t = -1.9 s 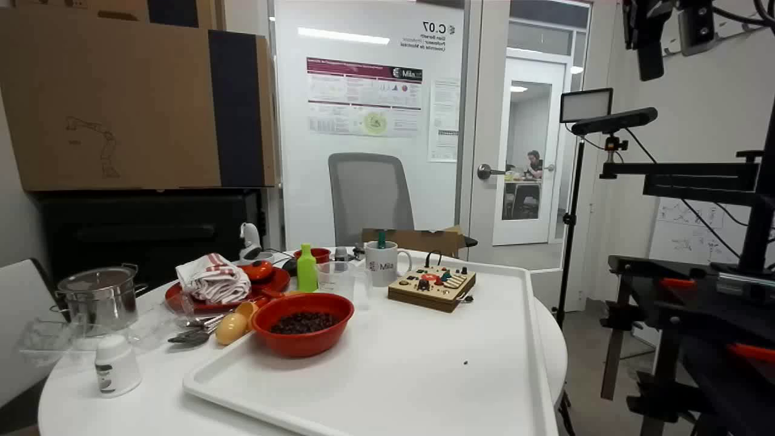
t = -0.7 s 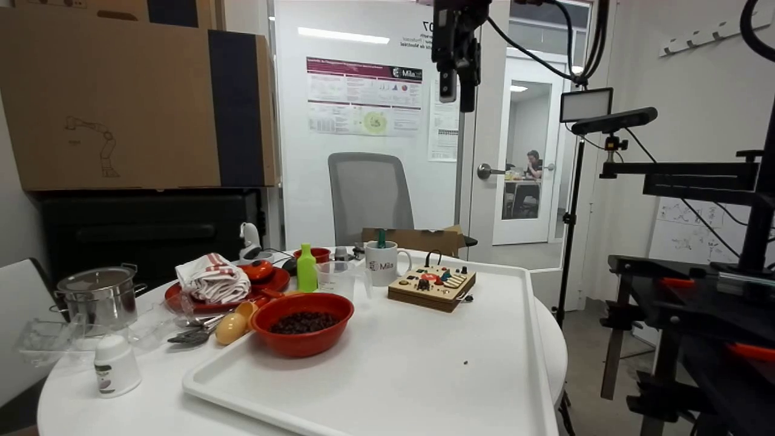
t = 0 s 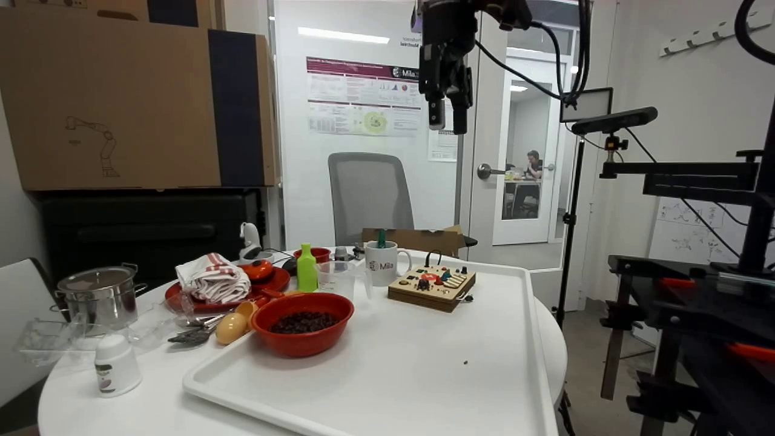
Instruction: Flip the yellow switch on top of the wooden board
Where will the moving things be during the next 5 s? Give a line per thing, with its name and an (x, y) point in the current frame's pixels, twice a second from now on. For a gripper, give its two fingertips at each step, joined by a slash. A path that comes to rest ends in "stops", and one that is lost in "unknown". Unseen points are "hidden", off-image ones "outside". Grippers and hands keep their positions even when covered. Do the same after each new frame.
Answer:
gripper: (459, 135)/(437, 133) (454, 176)/(428, 180) (433, 200)/(413, 205) (427, 205)/(412, 209) (423, 208)/(417, 210) (414, 215)/(413, 215) (406, 229)/(406, 229) (407, 234)/(407, 234) (411, 254)/(410, 254) (403, 260)/(403, 261) (403, 261)/(403, 261)

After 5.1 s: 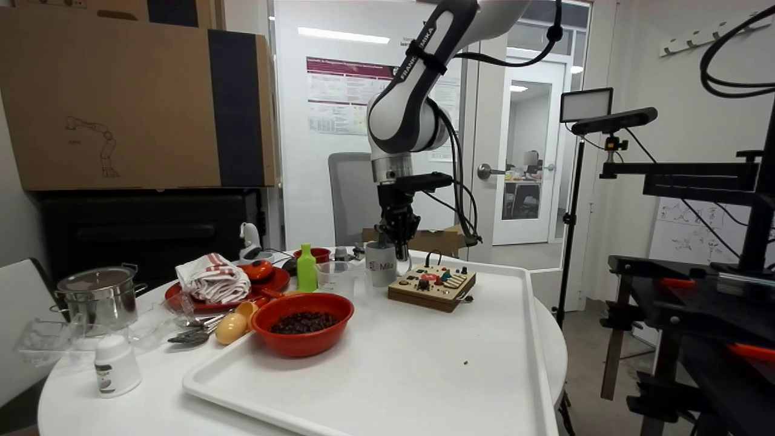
gripper: (404, 261)/(404, 261) (414, 260)/(414, 260) (415, 267)/(415, 267) (414, 274)/(414, 274) (407, 274)/(407, 275) (405, 277)/(405, 277) (405, 281)/(404, 281) (404, 281)/(404, 281) (404, 282)/(404, 282) (404, 281)/(404, 281) (395, 266)/(395, 266)

